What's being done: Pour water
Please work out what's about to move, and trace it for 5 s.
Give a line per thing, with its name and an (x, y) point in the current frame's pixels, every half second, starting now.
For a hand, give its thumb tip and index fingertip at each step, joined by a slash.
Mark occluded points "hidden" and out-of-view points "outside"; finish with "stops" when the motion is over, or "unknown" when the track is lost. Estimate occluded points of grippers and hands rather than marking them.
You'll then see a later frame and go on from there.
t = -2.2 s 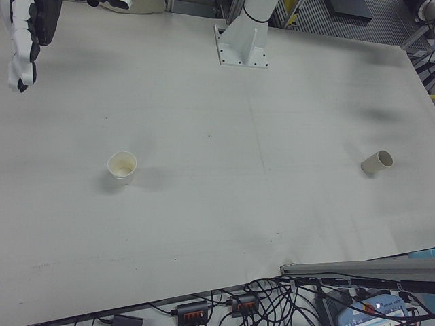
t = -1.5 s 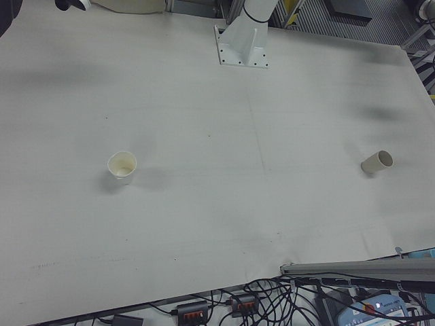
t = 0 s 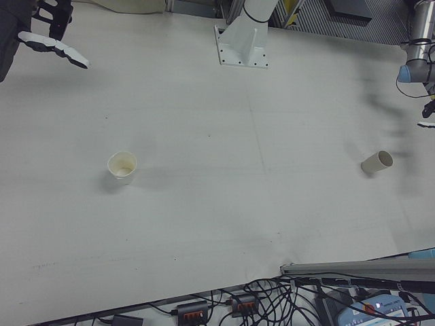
left robot hand: (88, 67)/(0, 129) (95, 68)/(0, 138) (101, 69)/(0, 146) (100, 69)/(0, 147) (98, 72)/(0, 150) (96, 77)/(0, 154) (96, 81)/(0, 159) (96, 85)/(0, 163) (96, 88)/(0, 165) stops
right robot hand: (417, 124)/(434, 170) (401, 133)/(427, 179) (387, 141)/(420, 187) (382, 141)/(414, 187) (377, 142)/(407, 188) (372, 145)/(398, 192) (371, 145)/(392, 190) (369, 144)/(387, 187) (368, 145)/(383, 184) (365, 147)/(381, 182) (363, 149)/(378, 178)

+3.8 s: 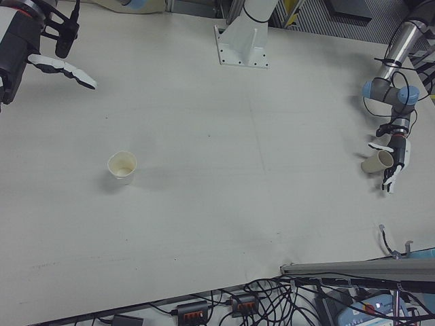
beige paper cup: (377, 162) (377, 162) (377, 162) (377, 161) (377, 161) (377, 160) (380, 161) (390, 159) (401, 155) (413, 151) (419, 149)
left robot hand: (96, 88)/(0, 165) (97, 88)/(0, 166) (98, 88)/(0, 166) (98, 89)/(0, 167) (97, 89)/(0, 167) (96, 89)/(0, 167) (96, 89)/(0, 166) (95, 101)/(0, 177) (92, 122)/(0, 196) (89, 144)/(0, 216) (98, 151)/(23, 218)
right robot hand: (368, 144)/(384, 185) (366, 146)/(382, 182) (364, 149)/(379, 180) (363, 149)/(376, 170) (364, 149)/(375, 167) (365, 148)/(375, 167) (369, 151)/(378, 167) (379, 152)/(387, 166) (391, 148)/(400, 162) (402, 144)/(413, 158) (407, 142)/(419, 154)

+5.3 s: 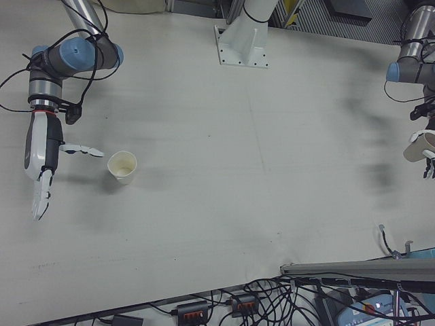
beige paper cup: (422, 147) (424, 144) (426, 141) (426, 141) (426, 140) (426, 140) (427, 139) (426, 138) (425, 137) stops
left robot hand: (104, 155)/(37, 220) (108, 152)/(37, 211) (111, 148)/(36, 201) (119, 145)/(51, 193) (127, 142)/(67, 185) (125, 144)/(71, 185) (121, 147)/(72, 186) (128, 146)/(83, 186) (137, 147)/(92, 188) (134, 152)/(83, 196) (130, 158)/(75, 204)
right robot hand: (411, 141)/(423, 152) (412, 138)/(426, 149) (414, 135)/(429, 146) (414, 135)/(429, 144) (414, 134)/(428, 143) (414, 134)/(428, 143) (414, 133)/(429, 143) (414, 132)/(428, 142) (413, 131)/(427, 140) stops

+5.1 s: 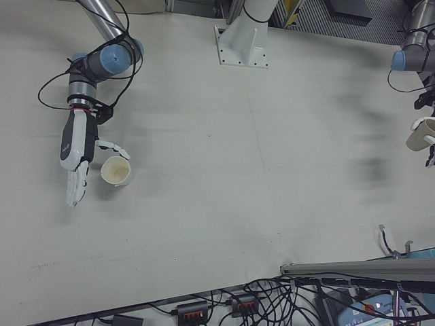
white paper cup: (116, 171) (121, 170) (126, 168) stops
beige paper cup: (424, 135) (425, 132) (426, 129) (427, 126) (429, 124) (431, 121) stops
left robot hand: (130, 159)/(73, 206) (134, 155)/(80, 203) (139, 151)/(86, 200) (141, 148)/(89, 198) (137, 149)/(85, 199) (132, 151)/(81, 201) (131, 152)/(79, 202) (137, 153)/(88, 203) (142, 154)/(95, 203) (142, 156)/(97, 202) (144, 156)/(101, 201)
right robot hand: (411, 129)/(425, 138) (413, 126)/(426, 135) (414, 123)/(427, 132) (416, 119)/(429, 129) (420, 116)/(431, 126) (424, 112)/(433, 123) (427, 109)/(434, 120) (430, 109)/(434, 120) stops

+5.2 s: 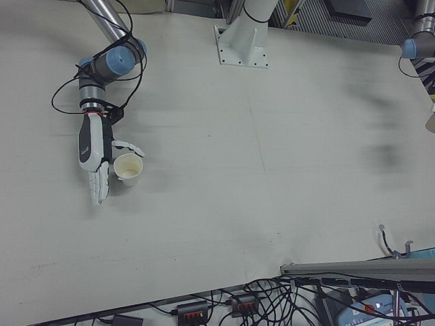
white paper cup: (128, 169) (128, 169) (133, 169) (139, 166) (141, 160) (143, 153) (147, 137) (169, 125) (197, 115) (219, 107) (221, 107)
beige paper cup: (434, 122) (434, 121) (434, 121) (434, 120) (434, 122) (434, 123) (424, 124) (405, 121) (383, 117) (366, 113) (364, 113)
left robot hand: (144, 156)/(102, 201) (145, 158)/(106, 202) (149, 159)/(123, 193) (154, 159)/(141, 182) (157, 157)/(141, 179) (160, 156)/(141, 176) (166, 144)/(146, 163) (184, 131)/(172, 151) (205, 119)/(204, 140) (221, 110)/(230, 131) (223, 110)/(233, 131)
right robot hand: (432, 111)/(434, 122) (432, 111)/(434, 122) (432, 110)/(434, 121) (431, 110)/(434, 121) (431, 111)/(434, 122) (430, 113)/(434, 124) (413, 115)/(424, 125) (393, 113)/(402, 121) (371, 108)/(376, 115) (354, 104)/(355, 111) (352, 103)/(353, 110)

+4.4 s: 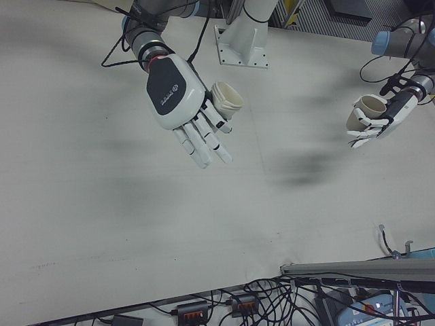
white paper cup: (219, 107) (221, 107) (222, 107) (228, 104) (238, 97) (253, 86) (268, 76) (262, 72) (256, 68) (250, 68) (245, 69)
beige paper cup: (366, 113) (365, 113) (363, 112) (356, 113) (336, 112) (296, 107) (256, 101) (259, 102) (263, 103) stops
left robot hand: (221, 110)/(230, 131) (223, 110)/(232, 131) (225, 110)/(234, 130) (231, 106)/(241, 126) (241, 99)/(253, 118) (257, 89)/(273, 105) (273, 79)/(294, 92) (267, 74)/(287, 83) (260, 69)/(280, 75) (255, 69)/(274, 73) (250, 69)/(269, 74)
right robot hand: (354, 105)/(355, 111) (353, 103)/(354, 110) (351, 102)/(352, 110) (344, 102)/(344, 110) (326, 101)/(325, 109) (287, 96)/(283, 105) (248, 90)/(242, 100) (252, 90)/(246, 99) (256, 90)/(250, 97) (259, 89)/(251, 97) (262, 86)/(251, 97)

